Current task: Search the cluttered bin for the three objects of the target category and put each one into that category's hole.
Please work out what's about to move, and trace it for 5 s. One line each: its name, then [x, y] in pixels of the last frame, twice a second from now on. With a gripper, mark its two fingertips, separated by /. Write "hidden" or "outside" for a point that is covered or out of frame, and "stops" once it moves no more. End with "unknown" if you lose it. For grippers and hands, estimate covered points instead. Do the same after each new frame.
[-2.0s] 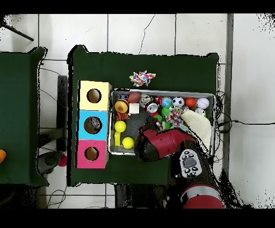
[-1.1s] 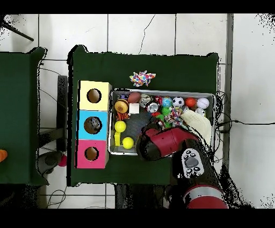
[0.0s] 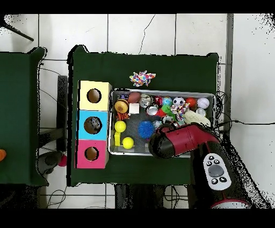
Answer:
blue spiky ball: [147, 129] [145, 131] [145, 131] [145, 131] [143, 130] [142, 130] [141, 130] [140, 129] [138, 128] [137, 127] [135, 127]
green spiky toy with eyes: hidden hidden hidden [166, 127] [165, 126] [164, 126] [163, 126] [161, 125] [159, 124] stops
light blue cloth: [180, 130] [180, 130] [180, 130] [179, 131] [176, 134] [174, 135] [173, 135] [171, 136] [169, 136] stops
silver robot figure: [158, 126] [156, 126] [156, 126] [156, 126] [153, 124] [152, 121] [152, 120] [150, 118] [148, 116] stops
shiny metal cup: [152, 110] [146, 117] [147, 116] [147, 115] [144, 115] [144, 113] [144, 112] [145, 109] [145, 104] stops
gripper: [171, 125]/[172, 124] [171, 124]/[173, 124] [171, 125]/[173, 124] [171, 129]/[173, 128] [164, 134]/[164, 134] [165, 133]/[165, 133] [162, 133]/[162, 133] [158, 131]/[158, 131] [155, 129]/[156, 129] [148, 128]/[150, 128] [146, 127]/[149, 128]

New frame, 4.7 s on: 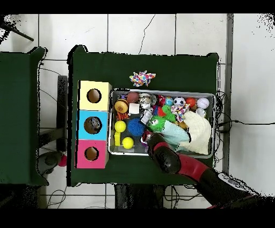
light blue cloth: [168, 135] [168, 134] [168, 134] [168, 134] [169, 134] [174, 134] [176, 134] stops
gripper: [147, 127]/[149, 128] [143, 129]/[147, 129] [134, 138]/[141, 138] [139, 142]/[147, 140] [148, 144]/[155, 141] [150, 132]/[158, 130] [154, 132]/[162, 130] [152, 132]/[160, 130] [157, 134]/[157, 134] [160, 135]/[160, 135] [171, 133]/[171, 133]

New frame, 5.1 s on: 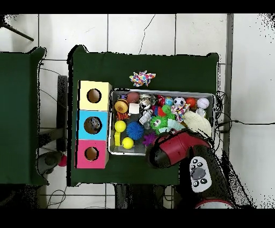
gripper: [173, 132]/[173, 132] [178, 128]/[178, 128] [179, 127]/[179, 127] [179, 130]/[185, 125] [180, 128]/[186, 123] [173, 130]/[181, 128] [162, 132]/[171, 131] [155, 132]/[163, 130] [157, 132]/[164, 130] [158, 135]/[166, 134] [159, 134]/[167, 133]

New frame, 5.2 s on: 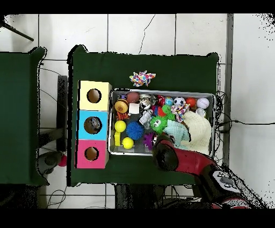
gripper: [159, 134]/[167, 134] [155, 132]/[163, 133] [153, 131]/[160, 132] [152, 129]/[159, 130] [153, 128]/[160, 129] [153, 128]/[160, 129] [159, 127]/[159, 127] [159, 127]/[159, 127] [153, 127]/[159, 129] [151, 127]/[158, 129] [146, 129]/[152, 130]

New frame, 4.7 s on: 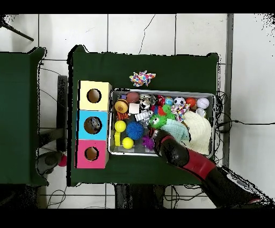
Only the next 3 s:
blue spiky ball: [135, 130] [132, 130] [130, 130] [128, 131] [129, 131] [132, 133] [134, 133]
gripper: [151, 127]/[158, 129] [141, 129]/[147, 131] [130, 128]/[136, 130] [130, 127]/[136, 129] [133, 132]/[139, 133] [142, 134]/[150, 133] [148, 138]/[155, 136]

